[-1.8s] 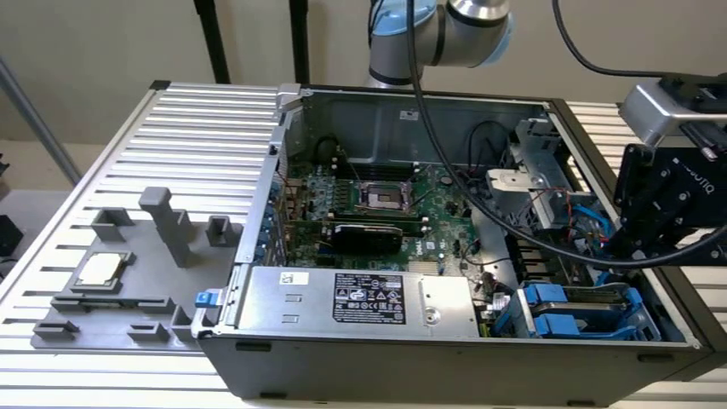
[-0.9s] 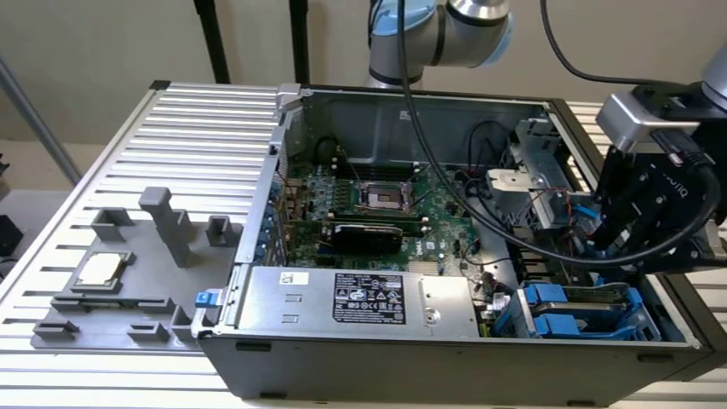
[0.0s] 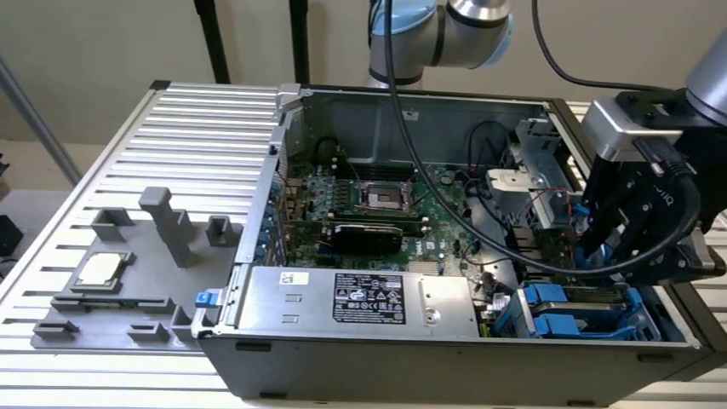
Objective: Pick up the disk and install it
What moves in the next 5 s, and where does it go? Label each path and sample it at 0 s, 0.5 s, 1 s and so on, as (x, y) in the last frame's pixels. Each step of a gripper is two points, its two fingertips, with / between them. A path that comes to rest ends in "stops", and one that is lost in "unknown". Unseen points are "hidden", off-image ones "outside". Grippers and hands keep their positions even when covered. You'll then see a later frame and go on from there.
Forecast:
gripper: (583, 250)/(598, 280) (589, 263)/(606, 294) (596, 268)/(613, 301) (608, 267)/(624, 300) (615, 263)/(632, 297) (618, 264)/(635, 297) (620, 266)/(637, 300) (618, 268)/(637, 302) (617, 270)/(637, 303) (620, 277)/(632, 296) (622, 279)/(631, 293)

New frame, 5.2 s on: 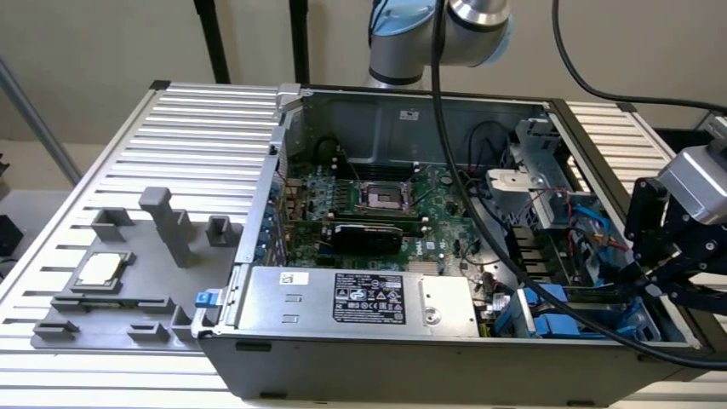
black drive cable connector: (611, 285) (609, 285) (604, 281) (594, 280) (584, 280) stops
gripper: (623, 281)/(629, 291) (625, 282)/(629, 289) (621, 279)/(626, 286) (610, 277)/(614, 284) (600, 277)/(604, 284) (597, 280)/(601, 287) (597, 282)/(601, 289) (597, 282)/(600, 289) (597, 283)/(600, 290) (596, 283)/(599, 290) (592, 278)/(594, 285)

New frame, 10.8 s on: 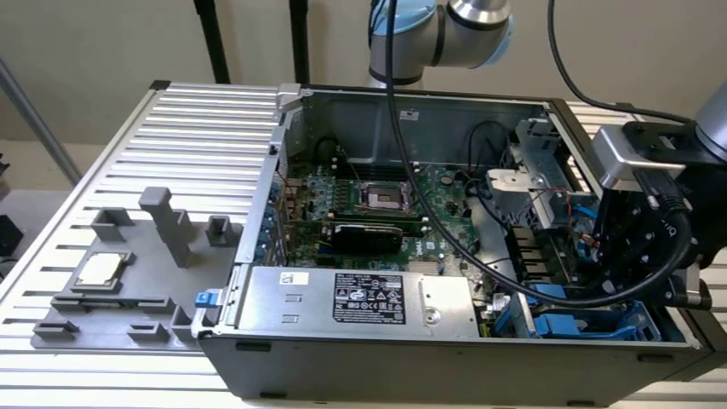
black drive cable connector: (576, 282) (576, 282) (575, 283) (577, 282) (582, 276) (590, 269) (601, 261) (603, 255) (599, 251) (584, 252) (584, 252)
gripper: (591, 285)/(594, 292) (590, 286)/(593, 292) (589, 286)/(592, 293) (589, 281)/(595, 295) (592, 276)/(598, 290) (602, 265)/(608, 279) (615, 251)/(621, 265) (626, 238)/(634, 252) (611, 238)/(618, 253) (592, 239)/(598, 254) (592, 239)/(598, 254)

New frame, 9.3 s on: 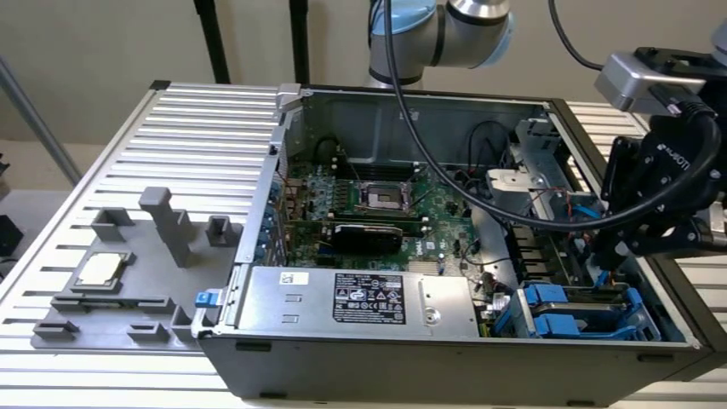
black drive cable connector: (595, 259) (590, 260) (585, 261) (581, 262) (576, 263) (575, 265) (577, 269) (578, 273) (579, 276) stops
gripper: (598, 248)/(607, 264) (601, 257)/(605, 264) (603, 260)/(606, 265) (594, 259)/(597, 264) (577, 259)/(580, 264) (575, 261)/(577, 267) (578, 265)/(580, 270) (580, 268)/(583, 273) (580, 271)/(582, 277) stops

